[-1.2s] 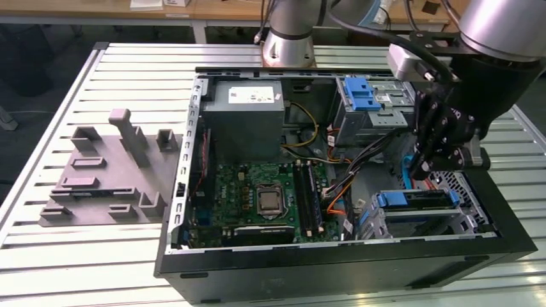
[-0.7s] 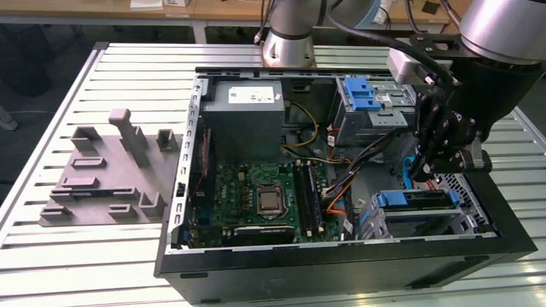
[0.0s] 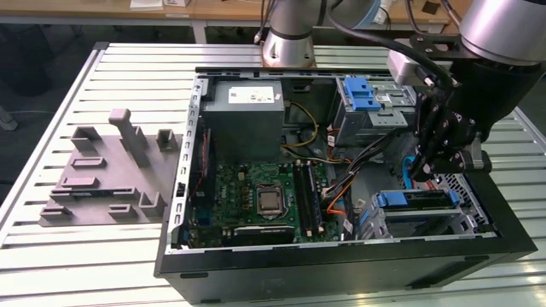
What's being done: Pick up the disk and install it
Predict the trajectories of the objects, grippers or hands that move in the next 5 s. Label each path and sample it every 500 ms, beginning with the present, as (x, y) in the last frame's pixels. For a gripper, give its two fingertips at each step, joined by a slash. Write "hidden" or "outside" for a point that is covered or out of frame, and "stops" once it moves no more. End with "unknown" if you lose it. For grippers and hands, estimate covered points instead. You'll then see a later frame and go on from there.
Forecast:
gripper: (416, 176)/(417, 180) (417, 182)/(419, 185) (418, 185)/(420, 189) (417, 188)/(419, 192) (415, 186)/(416, 190) (414, 188)/(416, 192) (414, 190)/(416, 194) stops

